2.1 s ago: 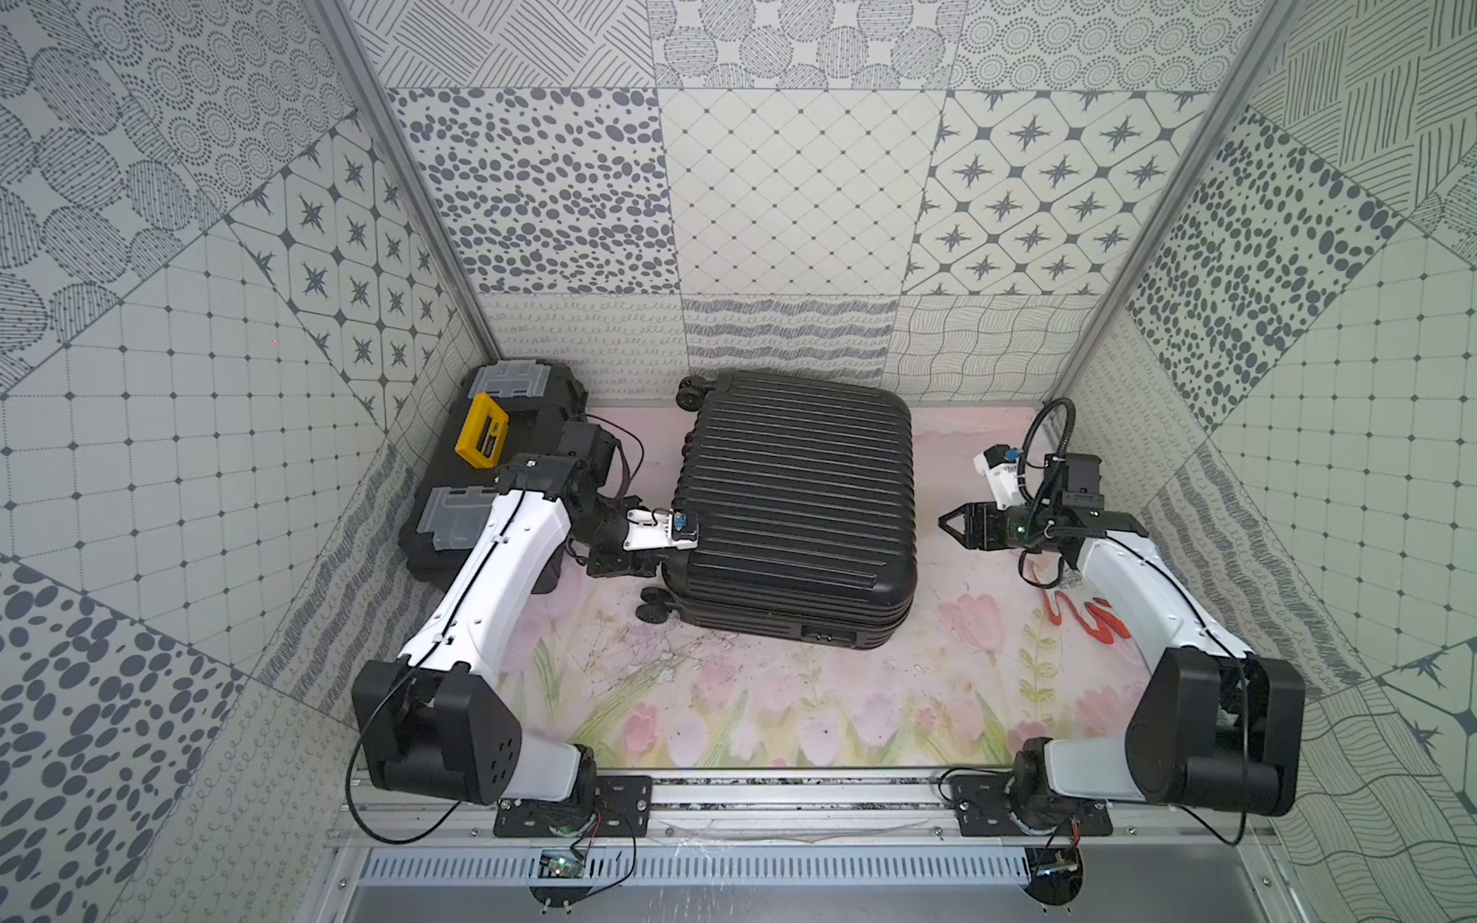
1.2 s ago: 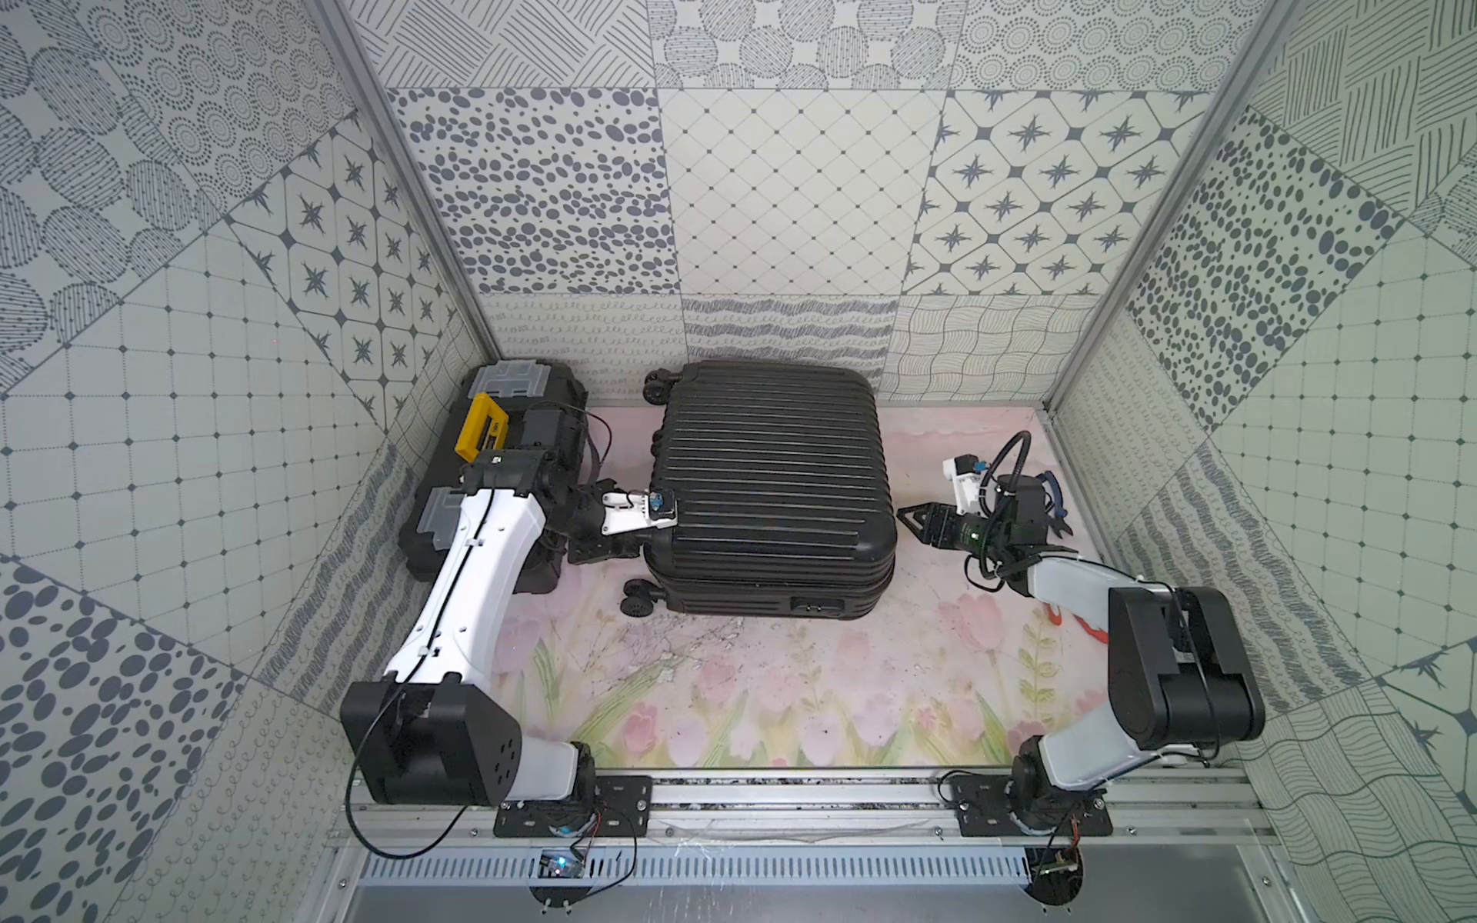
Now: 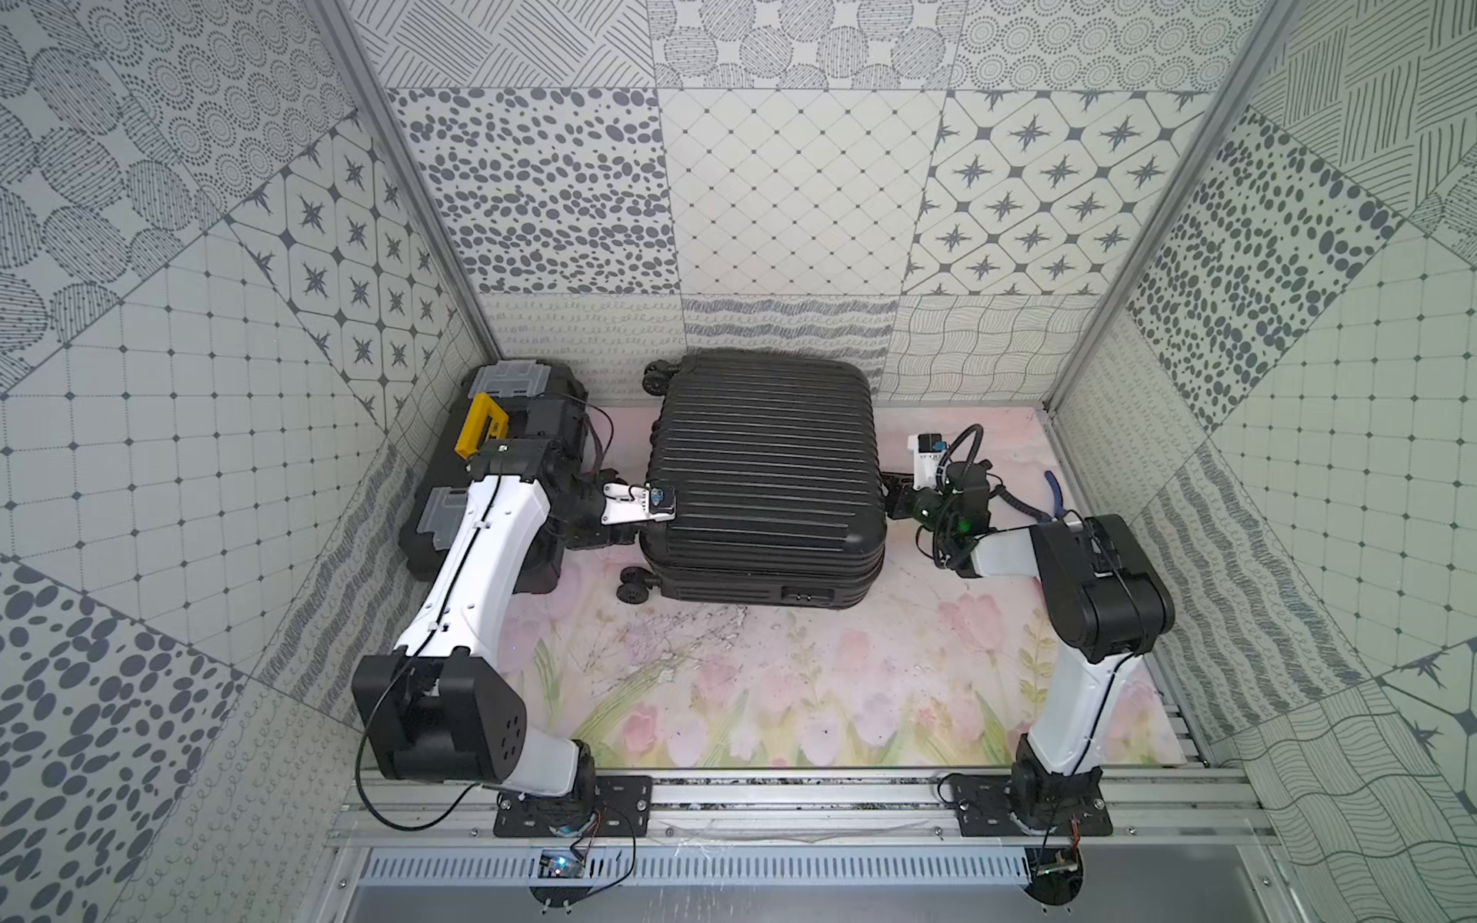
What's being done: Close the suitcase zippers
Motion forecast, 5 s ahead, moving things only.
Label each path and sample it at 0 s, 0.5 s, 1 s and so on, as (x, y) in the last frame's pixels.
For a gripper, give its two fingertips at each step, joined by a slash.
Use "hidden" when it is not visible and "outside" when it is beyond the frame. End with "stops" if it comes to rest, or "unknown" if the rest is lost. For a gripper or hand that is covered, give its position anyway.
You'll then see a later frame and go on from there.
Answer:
black hard-shell suitcase: (759, 480) (757, 478) (758, 479) (762, 483) (762, 485) (765, 487) (761, 488) (767, 493) (776, 500) (784, 504) (787, 505)
robot's left gripper: (631, 512)/(630, 539) (630, 510)/(628, 537) (630, 509)/(628, 536) (628, 513)/(630, 539) (630, 515)/(637, 539) (634, 517)/(642, 541) (627, 521)/(637, 545) (631, 527)/(641, 549) (637, 535)/(648, 559) (640, 531)/(654, 592) (650, 561)/(651, 593)
robot's right gripper: (868, 476)/(879, 475) (866, 477)/(872, 476) (870, 479)/(871, 478) (876, 517)/(877, 517) (876, 579)/(877, 578) (844, 620)/(845, 619) (814, 628)/(815, 626) (778, 634)/(779, 632) (774, 634)/(775, 632) (792, 643)/(793, 641) (797, 643)/(798, 641)

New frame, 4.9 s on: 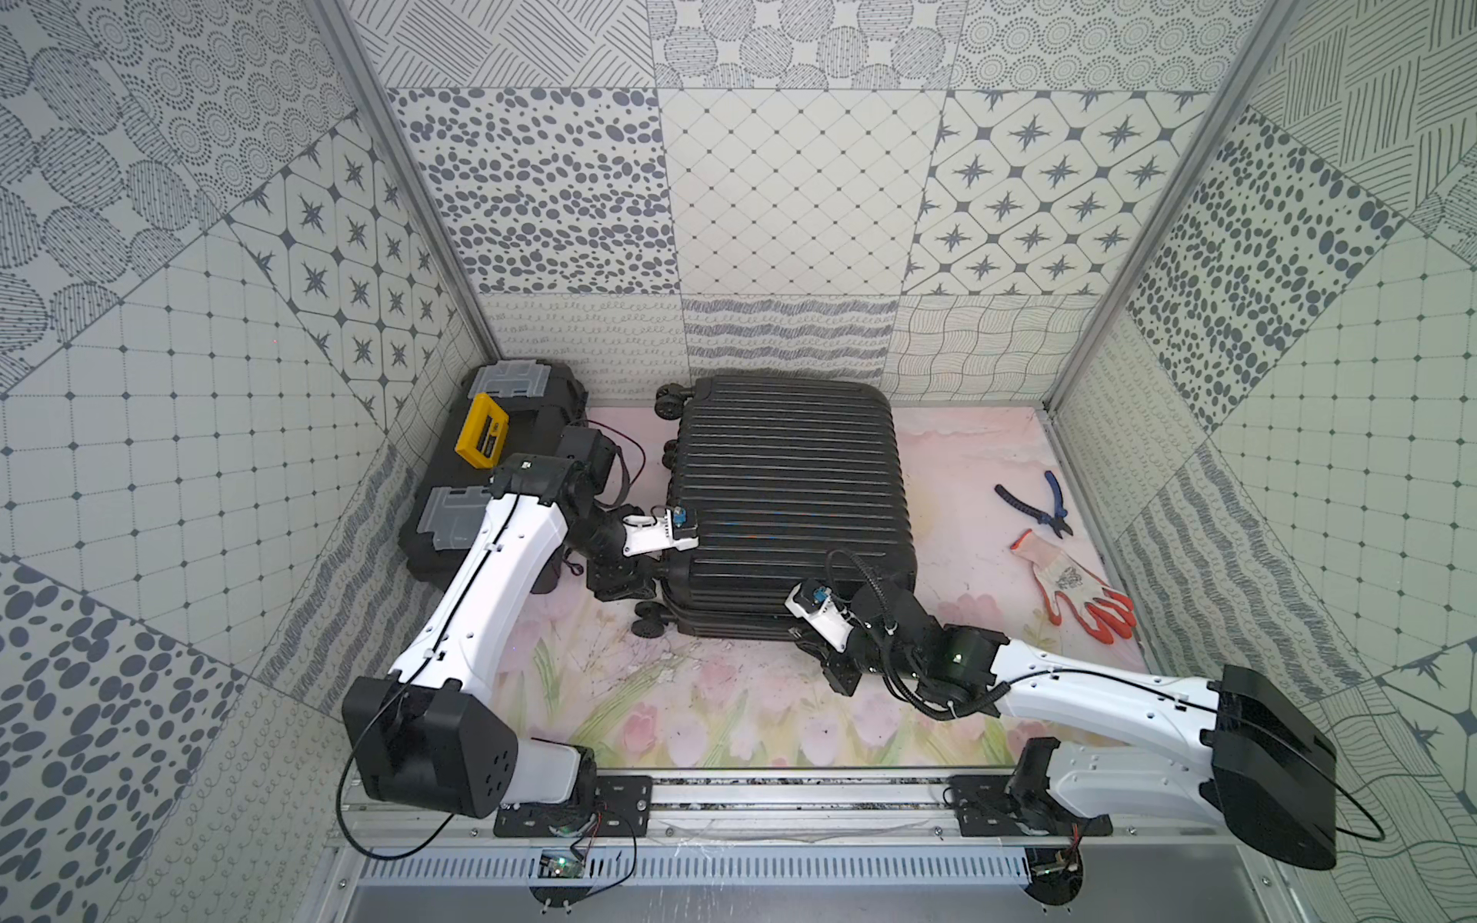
robot's left gripper: (648, 553)/(651, 596) (654, 567)/(652, 593) (673, 584)/(675, 611) (699, 596)/(704, 622) (698, 590)/(703, 615) (708, 574)/(716, 605) (679, 550)/(702, 604) (613, 536)/(668, 567) (581, 570)/(640, 576) (581, 553)/(637, 552) (580, 536)/(635, 532)
robot's right gripper: (797, 644)/(798, 642) (800, 645)/(801, 643) (783, 652)/(784, 650) (729, 659)/(729, 657) (698, 639)/(699, 638) (715, 645)/(741, 617) (819, 604)/(857, 565) (942, 502)/(999, 491) (994, 547)/(1050, 563) (973, 540)/(1028, 553) (966, 517)/(1020, 528)

